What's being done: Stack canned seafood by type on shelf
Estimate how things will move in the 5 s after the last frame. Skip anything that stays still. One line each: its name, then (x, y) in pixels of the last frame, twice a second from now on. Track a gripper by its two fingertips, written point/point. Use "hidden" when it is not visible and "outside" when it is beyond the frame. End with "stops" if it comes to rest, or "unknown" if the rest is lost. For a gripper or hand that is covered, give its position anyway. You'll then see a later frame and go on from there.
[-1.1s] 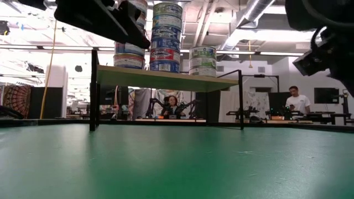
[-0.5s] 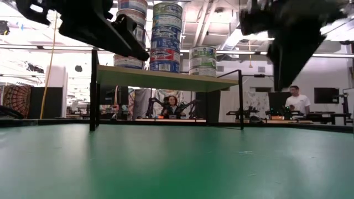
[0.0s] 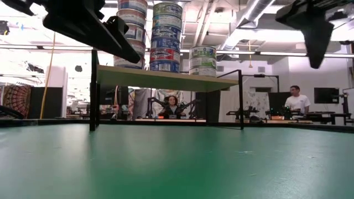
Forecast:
blue and orange seafood can: hidden hidden (347, 107) (248, 34) hidden hidden hidden hidden hidden hidden hidden
robot's left gripper: (140, 57)/(124, 50) (139, 61)/(125, 57) (138, 60)/(125, 55) (143, 5)/(139, 4) outside outside outside outside outside outside outside
robot's right gripper: outside/(317, 68) outside/(331, 78) outside/(347, 109) (265, 47)/(243, 39) outside outside outside outside outside outside outside

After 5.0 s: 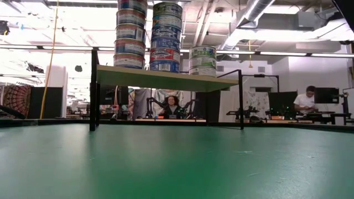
robot's left gripper: outside outside outside outside (65, 17)/(54, 8) (60, 28)/(54, 23) (62, 37)/(56, 33) (60, 37)/(54, 33) (57, 36)/(50, 32) stops
robot's right gripper: outside outside outside outside (261, 14)/(258, 31) (267, 26)/(262, 44) (269, 74)/(265, 81) (278, 101)/(273, 102) stops

